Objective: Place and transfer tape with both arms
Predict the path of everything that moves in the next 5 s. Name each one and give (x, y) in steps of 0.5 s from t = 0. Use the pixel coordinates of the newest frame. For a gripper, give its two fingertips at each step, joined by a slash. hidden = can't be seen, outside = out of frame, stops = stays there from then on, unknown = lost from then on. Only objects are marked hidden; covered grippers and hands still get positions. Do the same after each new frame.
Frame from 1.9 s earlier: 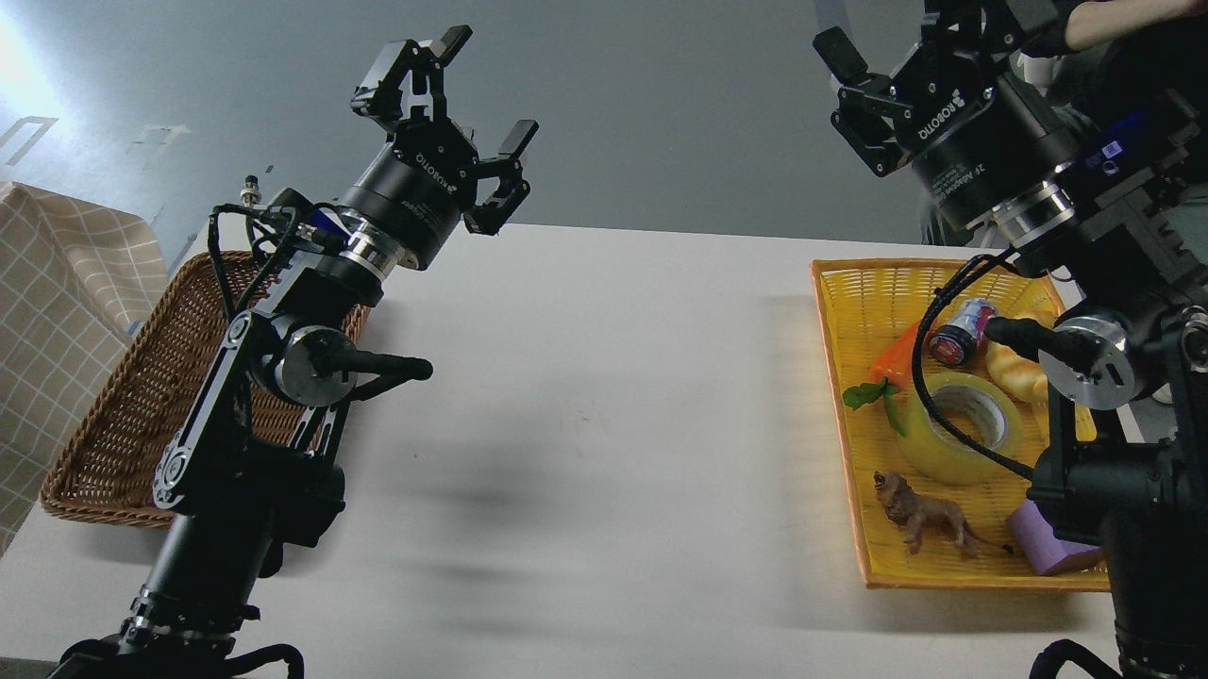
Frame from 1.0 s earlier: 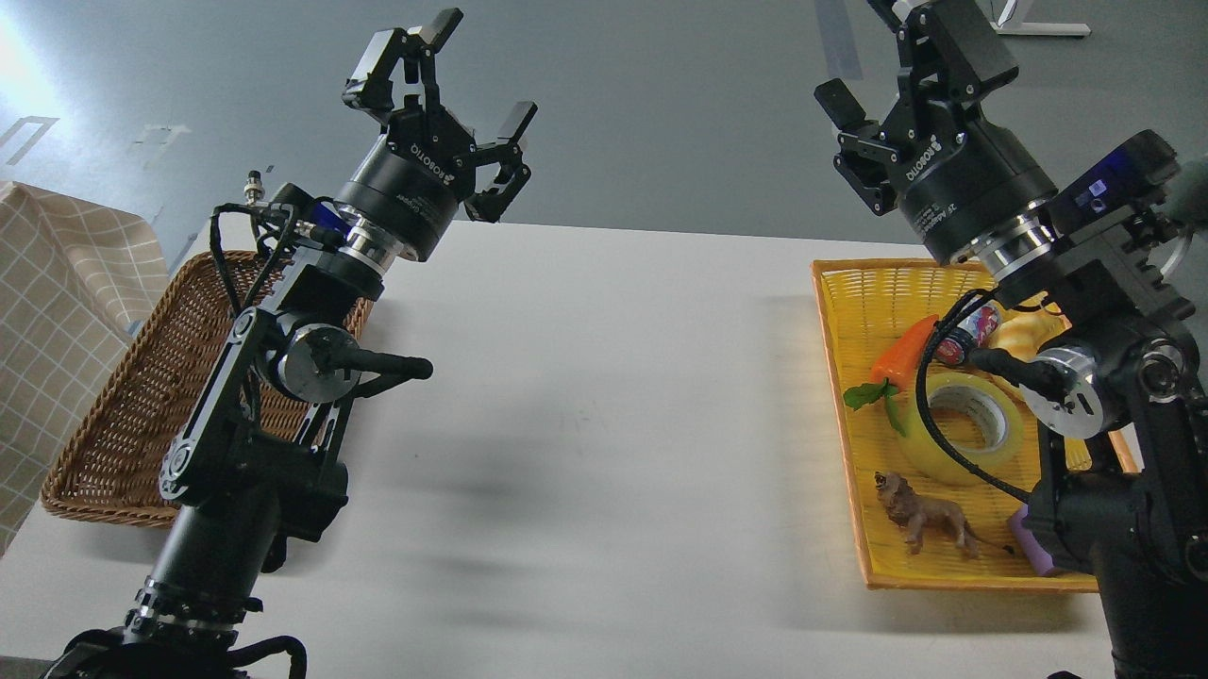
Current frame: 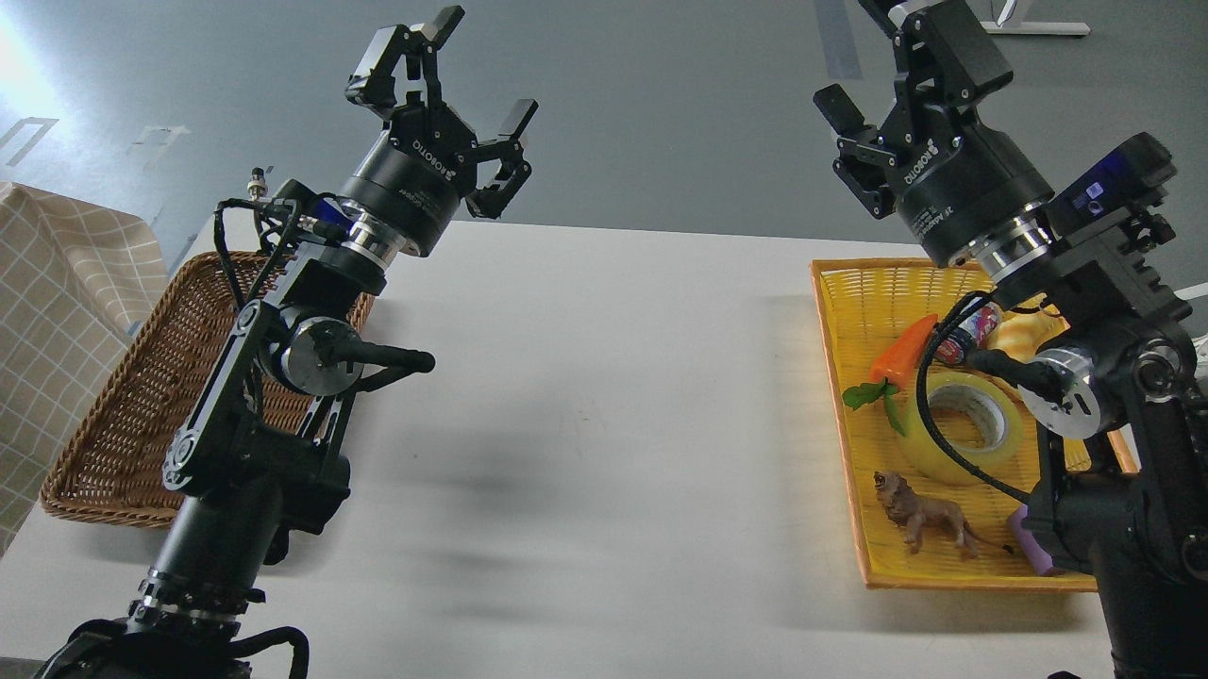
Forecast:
robot's left gripper: (453, 11)/(523, 96) (453, 11)/(523, 96) (445, 10)/(518, 94) (443, 7)/(517, 90) outside/(505, 78) outside/(498, 67) (419, 26)/(504, 101) (413, 54)/(494, 126) (406, 51)/(487, 123) (396, 44)/(479, 115) (387, 52)/(470, 122)
robot's right gripper: outside/(826, 83) outside/(817, 89) outside/(800, 80) outside/(797, 82) outside/(845, 32) outside outside/(947, 1) (1094, 63)/(1131, 99) (1137, 125)/(1202, 145) (1101, 251)/(1179, 262) (1058, 370)/(1133, 384)

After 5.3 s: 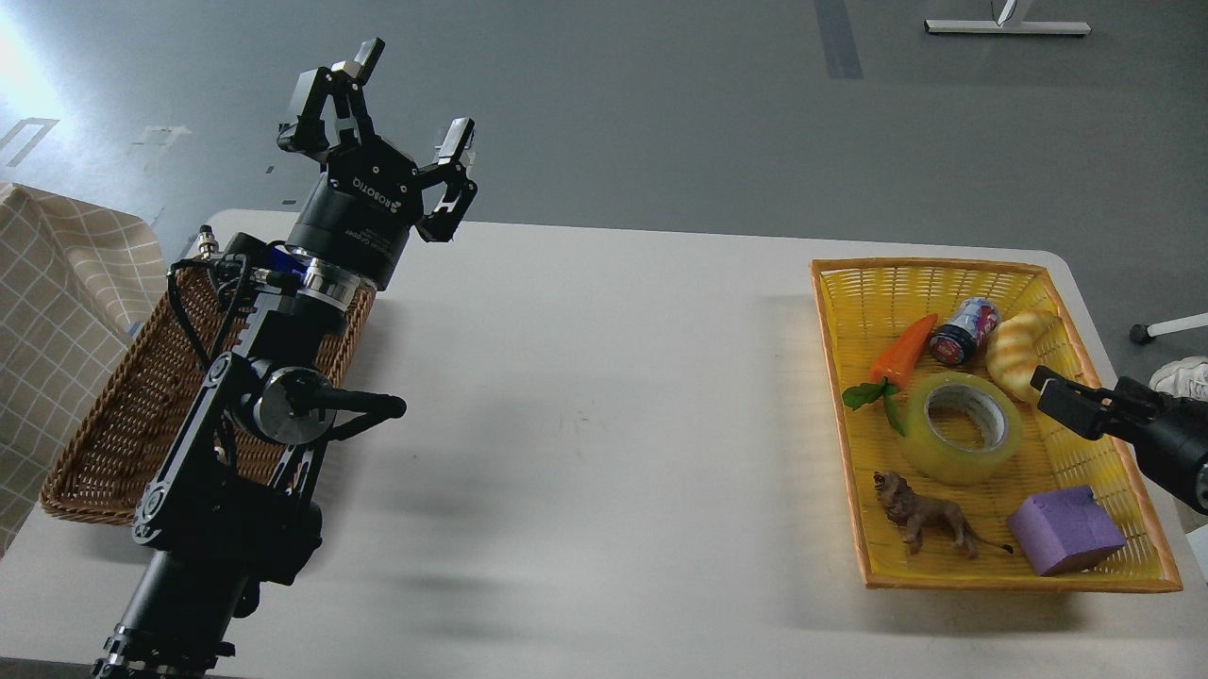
yellow tape roll: (961, 426) (961, 426) (961, 426) (961, 426) (963, 418) (978, 345) (993, 273) (782, 229) (633, 310) (643, 346) (634, 333)
robot's left gripper: (374, 44)/(459, 116) (346, 35)/(434, 107) (335, 32)/(424, 104) (318, 28)/(409, 100) (314, 30)/(406, 102) (306, 30)/(399, 101) (314, 45)/(405, 114) (322, 54)/(411, 122) (315, 59)/(405, 126) (299, 62)/(391, 128) (302, 66)/(394, 131)
robot's right gripper: (1039, 371)/(1115, 382) (1001, 401)/(1074, 409) (975, 408)/(1046, 415) (966, 412)/(1036, 416) (983, 417)/(1000, 418) (983, 425)/(983, 425) (1028, 271)/(1028, 271) (775, 199)/(775, 199) (642, 298)/(642, 298) (673, 334)/(673, 334) (653, 312)/(653, 312)

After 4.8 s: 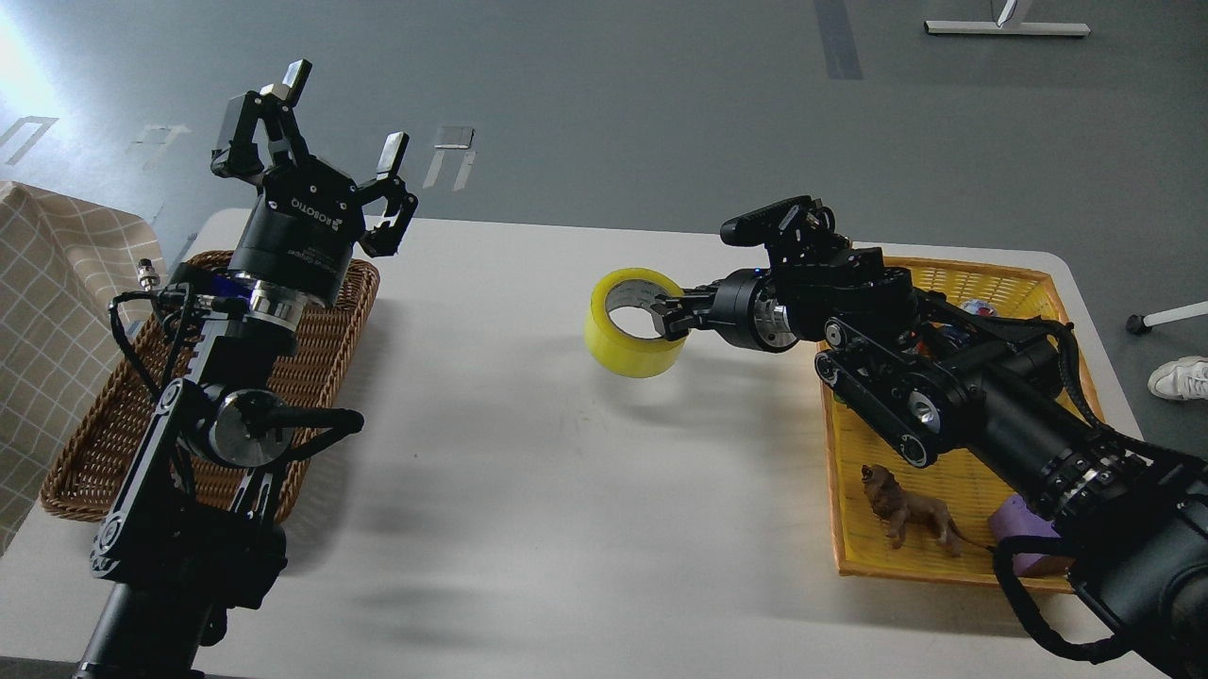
yellow tape roll: (636, 323) (627, 356) (619, 379) (626, 396) stops
robot's left gripper: (300, 65)/(392, 131) (300, 66)/(392, 132) (290, 63)/(383, 128) (288, 62)/(382, 127) (276, 58)/(368, 126) (318, 30)/(401, 111) outside/(542, 36) (567, 95)/(556, 155) (563, 284)/(501, 281) (600, 325)/(536, 307) (623, 358)/(560, 336)
robot's right gripper: (664, 304)/(664, 304) (648, 338)/(648, 338) (637, 360)/(645, 356) (601, 370)/(659, 342) (559, 241)/(624, 221) outside/(707, 37) outside outside outside/(834, 18) outside/(836, 47) outside/(857, 54)

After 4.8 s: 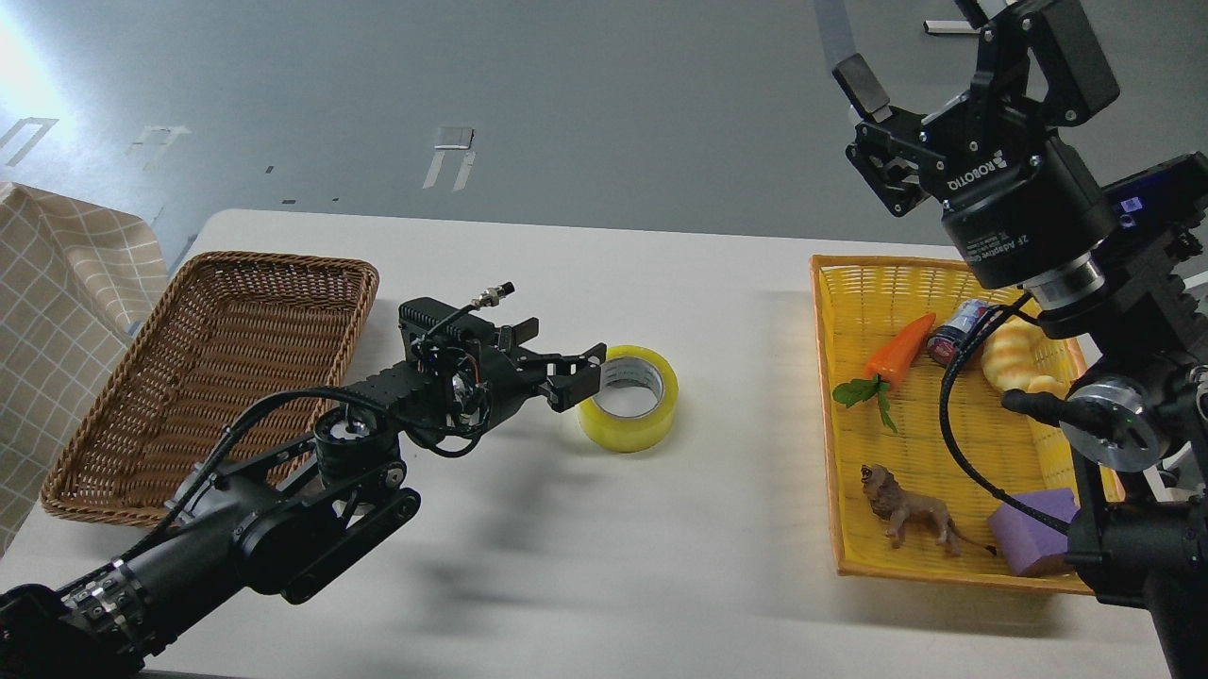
yellow tape roll: (627, 398) (627, 398) (627, 398) (621, 398) (613, 394) (617, 342) (481, 282) (304, 223) (227, 273) (215, 338) (223, 368)
robot's left gripper: (601, 350)/(539, 326) (637, 357)/(573, 337) (628, 383)/(564, 365) (600, 375)/(569, 368) (588, 367)/(582, 365) (587, 338)/(587, 338) (491, 175)/(491, 175) (240, 140)/(240, 140) (174, 271)/(174, 271) (178, 317)/(173, 316) (208, 349)/(139, 337)
robot's right gripper: outside/(849, 55) outside/(863, 63) outside/(884, 74) (997, 12)/(895, 99) (992, 39)/(896, 122) (988, 53)/(896, 134) (988, 49)/(896, 131) (975, 64)/(888, 144) stops

